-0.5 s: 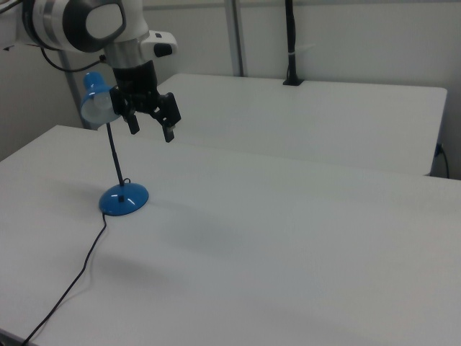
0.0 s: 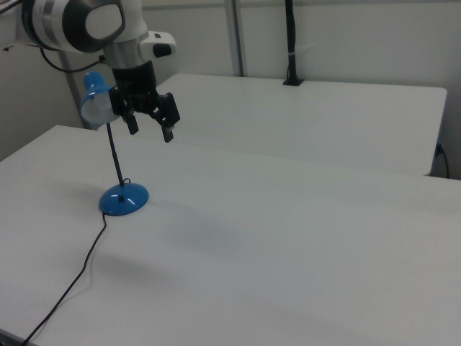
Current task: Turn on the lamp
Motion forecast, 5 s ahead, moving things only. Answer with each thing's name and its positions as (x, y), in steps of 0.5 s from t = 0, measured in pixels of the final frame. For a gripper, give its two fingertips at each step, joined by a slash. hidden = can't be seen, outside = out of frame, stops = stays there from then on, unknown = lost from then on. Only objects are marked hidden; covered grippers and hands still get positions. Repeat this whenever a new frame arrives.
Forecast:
gripper: (168, 141)/(137, 134) (168, 142)/(136, 135) (167, 153)/(130, 150) (150, 173)/(120, 172) (130, 189)/(129, 189) (126, 192)/(125, 192) (122, 194)/(122, 194) (124, 196)/(124, 196) (123, 197)/(123, 197) (122, 198)/(122, 198) (118, 205)/(113, 203)

